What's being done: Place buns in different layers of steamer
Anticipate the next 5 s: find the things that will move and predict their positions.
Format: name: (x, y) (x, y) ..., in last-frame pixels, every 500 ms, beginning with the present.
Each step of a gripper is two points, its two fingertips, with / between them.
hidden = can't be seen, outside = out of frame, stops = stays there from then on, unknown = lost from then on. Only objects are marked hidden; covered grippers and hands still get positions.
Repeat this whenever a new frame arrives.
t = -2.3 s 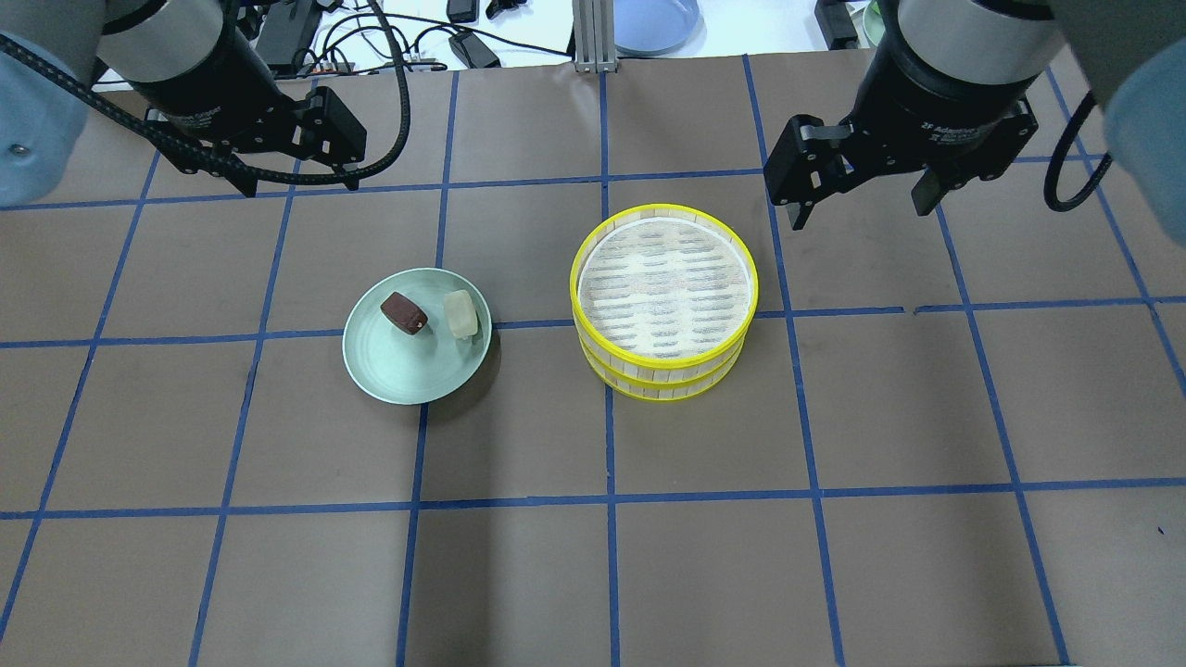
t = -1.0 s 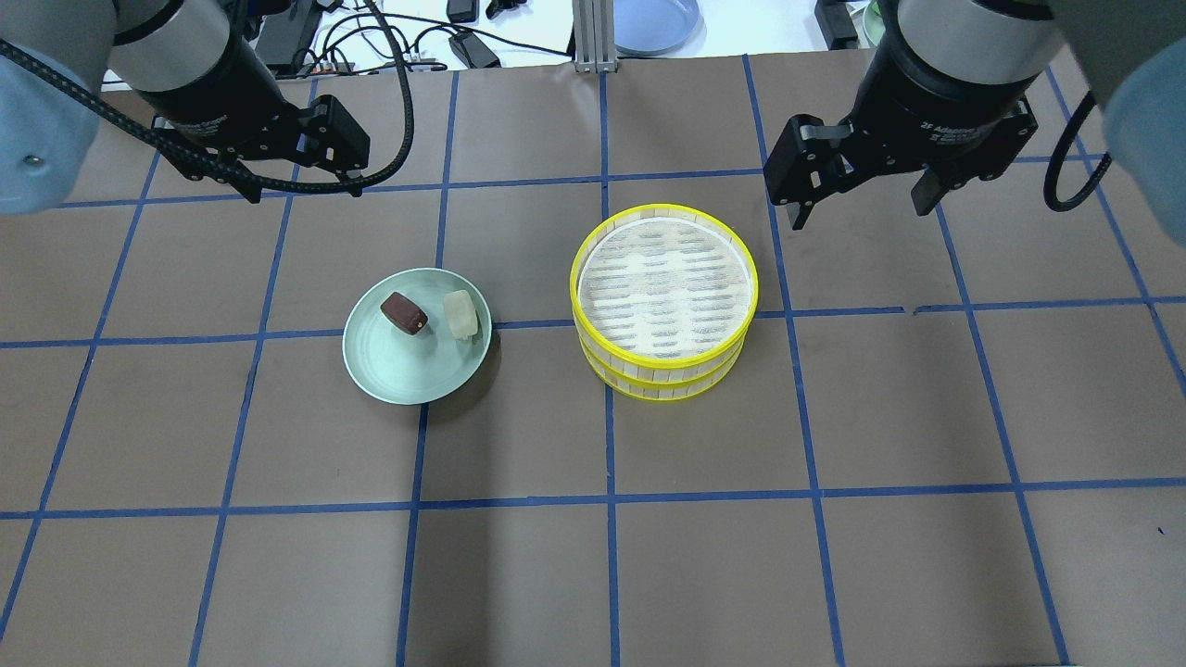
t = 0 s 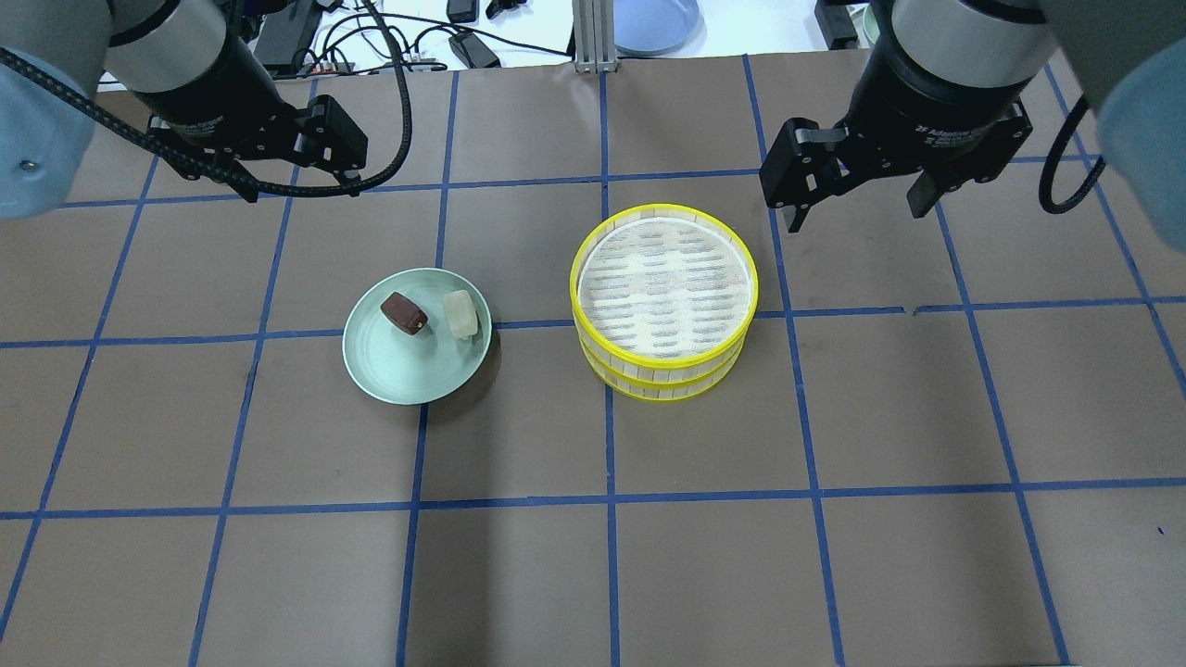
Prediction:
white bun: (461, 315) (461, 315) (461, 315) (461, 315) (461, 315) (461, 315) (461, 315) (461, 316) (458, 314) (441, 277) (424, 240)
robot's left gripper: (263, 197)/(355, 191) (313, 237)/(394, 228) (358, 272)/(428, 255) (408, 308)/(470, 283) (456, 319)/(514, 294) (453, 310)/(513, 290) (435, 315)/(495, 299) (439, 318)/(481, 308) (452, 315)/(459, 314) (422, 285)/(426, 284) (407, 229)/(411, 229)

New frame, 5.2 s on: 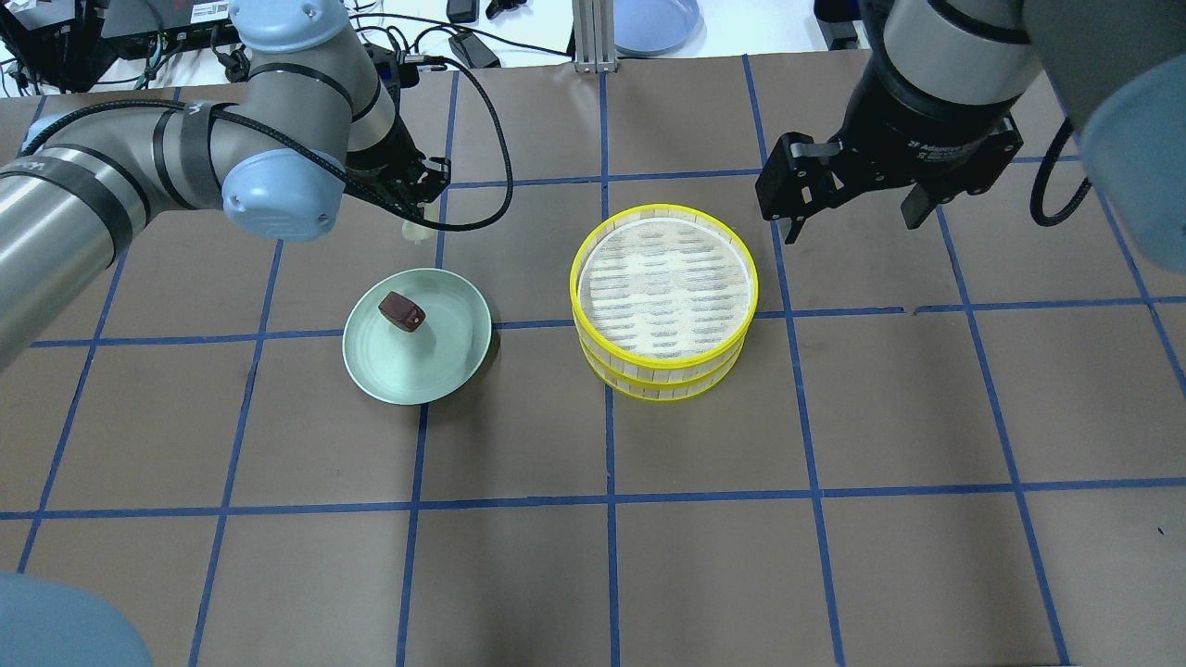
white bun: (417, 224) (455, 232) (469, 245) (469, 246) (469, 249) (469, 252) (469, 255) (470, 257) (498, 259) (583, 258) (635, 265)
yellow-rimmed steamer tier: (663, 293) (663, 293) (663, 293) (663, 293) (663, 293) (662, 286) (660, 278) (697, 264) (837, 247) (944, 245) (978, 250)
yellow-rimmed steamer tier: (662, 317) (662, 317) (662, 317) (662, 317) (662, 317) (660, 307) (658, 295) stops
robot's left gripper: (416, 215)/(420, 215) (456, 217)/(460, 217) (468, 233)/(472, 233) (469, 236)/(473, 236) (469, 237)/(473, 237) (469, 238)/(473, 238) (469, 242)/(474, 242) (469, 245)/(473, 244) (490, 245)/(494, 245) (590, 240)/(594, 239) (649, 257)/(653, 256)
robot's right gripper: (790, 232)/(901, 219) (790, 233)/(901, 220) (790, 235)/(901, 222) (754, 232)/(847, 222) (712, 229)/(784, 223) (714, 255)/(771, 250) (743, 265)/(753, 264) (774, 253)/(782, 253) (936, 233)/(945, 233) (1063, 232)/(1072, 232) (1086, 237)/(1095, 236)

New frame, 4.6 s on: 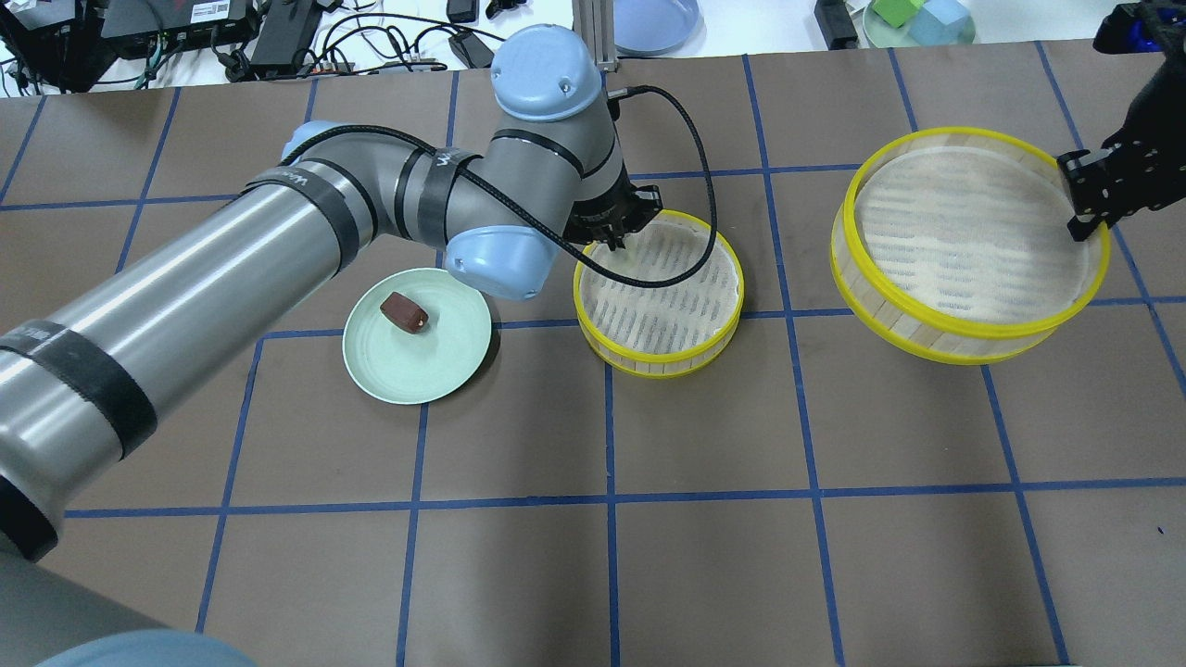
white bun: (610, 258) (646, 267) (662, 274) (674, 282) (677, 286) (674, 291) (674, 291) (674, 291) (674, 291) hidden hidden
yellow-rimmed steamer tier: (971, 245) (981, 253) (982, 255) (982, 256) (982, 256) (982, 256) (981, 256) (926, 248) (814, 242) (682, 248) (659, 260)
robot's left gripper: (615, 244)/(619, 243) (652, 262)/(658, 261) (630, 277)/(689, 265) (623, 287)/(690, 274) (621, 282)/(689, 269) (590, 251)/(659, 241) (458, 244)/(529, 243) (370, 283)/(438, 280) (368, 296)/(434, 291) (380, 311)/(441, 305) (396, 315)/(434, 311)
robot's right gripper: (1076, 233)/(1085, 233) (1087, 240)/(1096, 240) (1089, 243)/(1098, 243) (1088, 244)/(1097, 244) (1088, 244)/(1097, 244) (1088, 244)/(1097, 244) (1087, 244)/(1096, 244) (1061, 245)/(1070, 245) (896, 237)/(904, 238) (775, 255)/(782, 256) (745, 266)/(752, 266)

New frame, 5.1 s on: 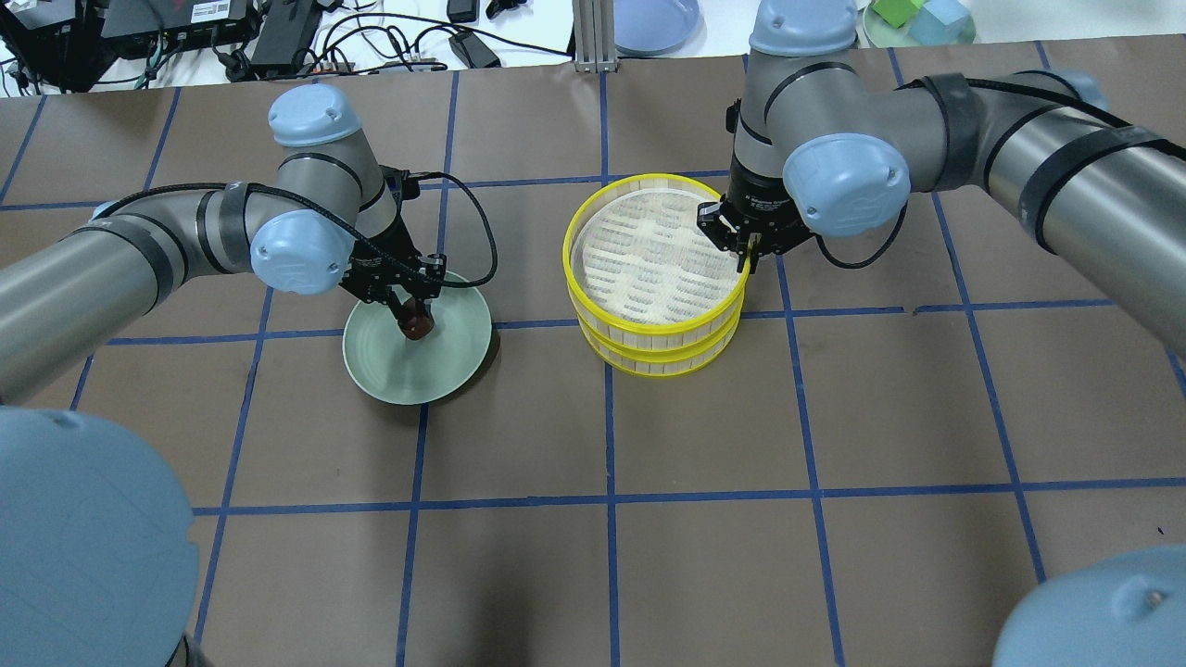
brown bun: (415, 319) (413, 317) (406, 299) (397, 272) (399, 258) (417, 243) (459, 229) (516, 226) (568, 237) (608, 253) (642, 272)
robot's left gripper: (398, 315)/(432, 312) (408, 315)/(422, 314) (406, 298)/(412, 297) (398, 263)/(402, 263) (400, 248)/(405, 248) (408, 235)/(413, 235) (460, 210)/(465, 210) (507, 215)/(513, 214) (564, 225)/(569, 224) (612, 239)/(618, 237) (633, 254)/(653, 249)
robot's right gripper: (744, 266)/(751, 266) (742, 269)/(748, 269) (744, 269)/(751, 270) (749, 266)/(755, 267) (749, 270)/(761, 270) (737, 242)/(798, 243) (768, 217)/(861, 217) (799, 201)/(906, 195) (799, 201)/(906, 196) (820, 161)/(929, 166) (833, 140)/(942, 148)

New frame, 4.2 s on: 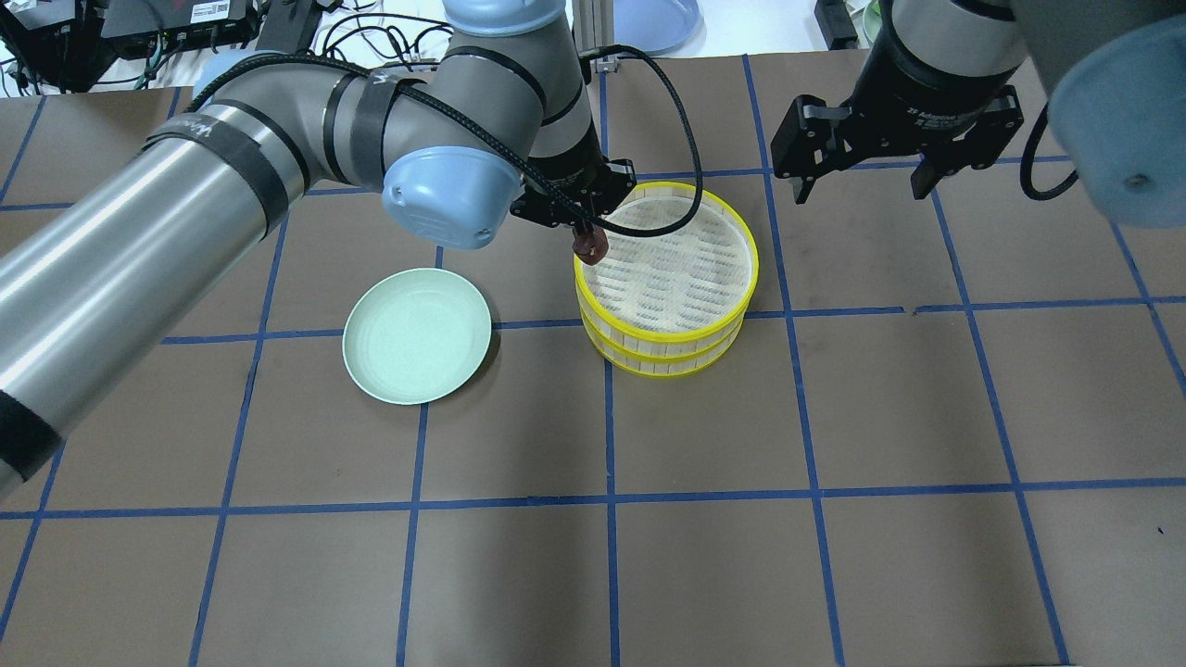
brown bun: (589, 243) (623, 262) (657, 281) (674, 289) stops
robot's left gripper: (585, 232)/(591, 231) (629, 244)/(634, 243) (627, 258)/(670, 248) (620, 248)/(692, 232) (544, 225)/(618, 215) (411, 191)/(490, 184) (323, 199)/(417, 191) (283, 225)/(382, 215) (267, 232)/(365, 219) (246, 255)/(347, 246) (241, 259)/(344, 250)
robot's right gripper: (803, 192)/(910, 189) (830, 143)/(939, 150) stops

